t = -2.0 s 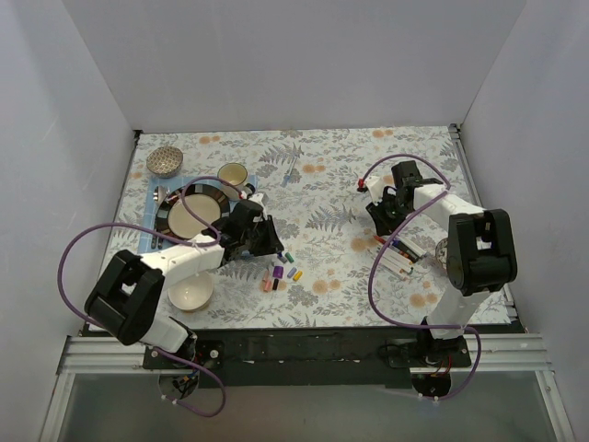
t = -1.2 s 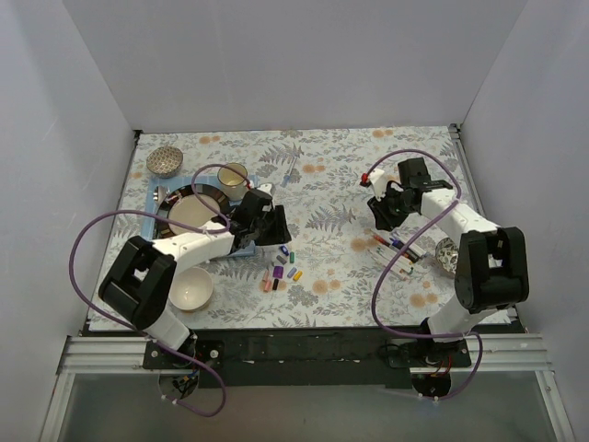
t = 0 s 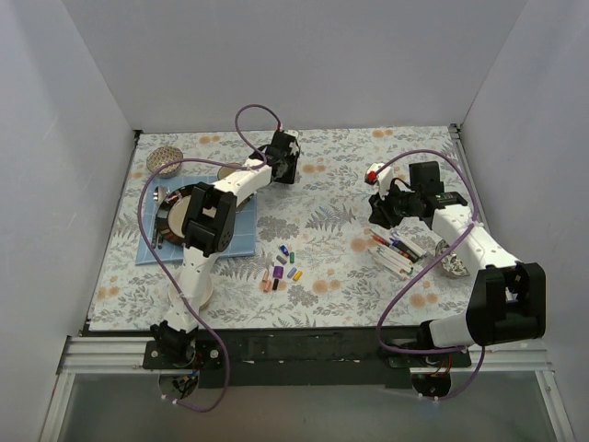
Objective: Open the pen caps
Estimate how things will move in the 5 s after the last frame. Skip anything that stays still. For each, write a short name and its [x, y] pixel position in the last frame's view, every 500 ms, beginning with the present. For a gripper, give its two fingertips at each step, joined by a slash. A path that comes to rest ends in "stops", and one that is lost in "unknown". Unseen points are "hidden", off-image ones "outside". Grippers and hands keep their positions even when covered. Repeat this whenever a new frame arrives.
thin pen with blue tip: hidden [294, 177] [315, 226] [336, 275] [339, 285] [337, 278] [345, 265] [349, 263] [352, 261] [366, 236] [358, 224]
light blue pen cap: hidden hidden hidden hidden hidden hidden [336, 268] [338, 266] [339, 264] [354, 234] [347, 217]
robot's left gripper: [282, 179]/[289, 180] [288, 194]/[290, 194] [321, 247]/[323, 247] [331, 280]/[333, 280] [332, 289]/[334, 289] [328, 287]/[330, 288] [327, 271]/[329, 272] [330, 269]/[332, 270] [330, 266]/[332, 268] [298, 267]/[319, 280] [299, 229]/[324, 219]
robot's right gripper: [369, 219]/[374, 212] [364, 223]/[371, 212] [357, 271]/[356, 238] [351, 285]/[343, 265] [348, 285]/[345, 278] [345, 275]/[345, 275] [348, 260]/[348, 260] [352, 258]/[352, 258] [354, 256]/[354, 256] [377, 242]/[377, 241] [355, 226]/[355, 225]

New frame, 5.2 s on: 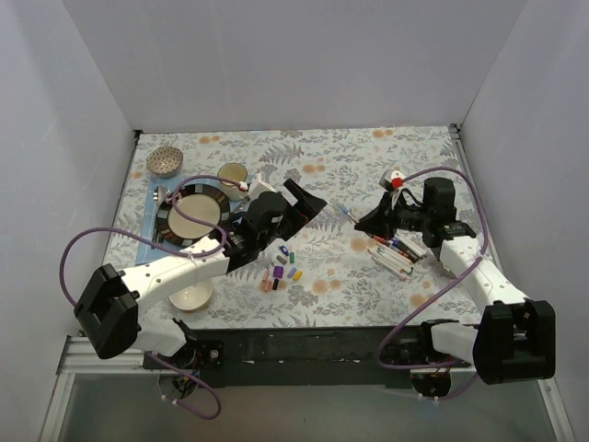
thin pen with blue tip: [354, 219] [349, 217] [346, 229] [343, 244] [347, 242] [350, 241] [347, 242] [342, 243] [345, 237] [361, 227] [369, 235]
light blue pen cap: [344, 210] [340, 208] [335, 218] [331, 234] [336, 231] [339, 228] [305, 195] [260, 152] hidden hidden hidden
robot's left gripper: [304, 219]/[324, 202] [310, 221]/[330, 201] [313, 216]/[333, 206] [331, 211]/[343, 213] [337, 217]/[344, 221] [340, 222]/[345, 225] [339, 220]/[341, 220] [303, 194]/[304, 194] [255, 146]/[257, 146] [285, 253]/[288, 252] [275, 259]/[284, 257]
robot's right gripper: [355, 223]/[355, 223] [352, 220]/[352, 220] [342, 234]/[342, 234] [339, 244]/[339, 244] [344, 242]/[344, 242] [345, 238]/[345, 238] [345, 237]/[345, 236] [339, 229]/[339, 229] [343, 233]/[343, 233] [365, 230]/[365, 230] [371, 236]/[371, 235]

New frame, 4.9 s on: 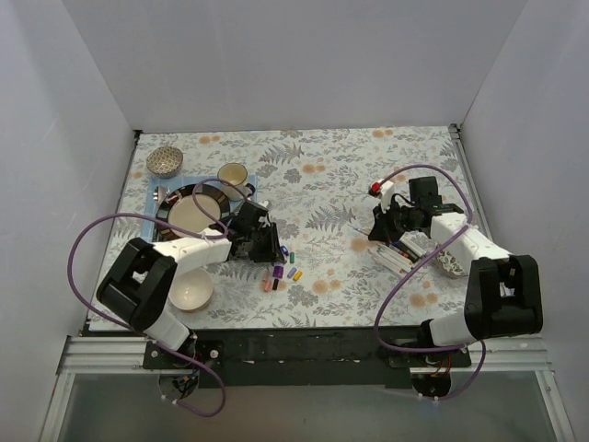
thin pen with blue tip: [366, 235] [387, 234] [391, 247] [390, 252] [388, 260] [385, 262] [369, 276] [354, 286] [351, 288] stops
robot's left gripper: [277, 260]/[283, 259] [269, 247]/[284, 246] [235, 212]/[266, 214] [227, 223]/[260, 226] stops
robot's right gripper: [370, 235]/[371, 235] [386, 231]/[386, 231] [397, 244]/[397, 244] [398, 251]/[401, 249] [398, 252]/[403, 247] [397, 242]/[404, 236] [388, 247]/[391, 243] [350, 309]/[349, 306] [349, 304]/[349, 302] [353, 300]/[352, 297] [351, 301]/[350, 296]

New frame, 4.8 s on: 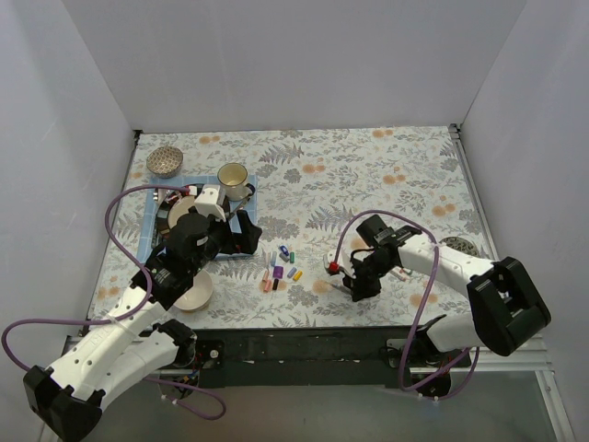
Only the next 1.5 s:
robot's left gripper: [229, 225]/[261, 229] [223, 222]/[256, 224] [198, 209]/[231, 208] [196, 211]/[230, 210]
robot's right gripper: [352, 300]/[351, 296] [374, 239]/[382, 225] [430, 181]/[469, 179] [439, 179]/[479, 179]

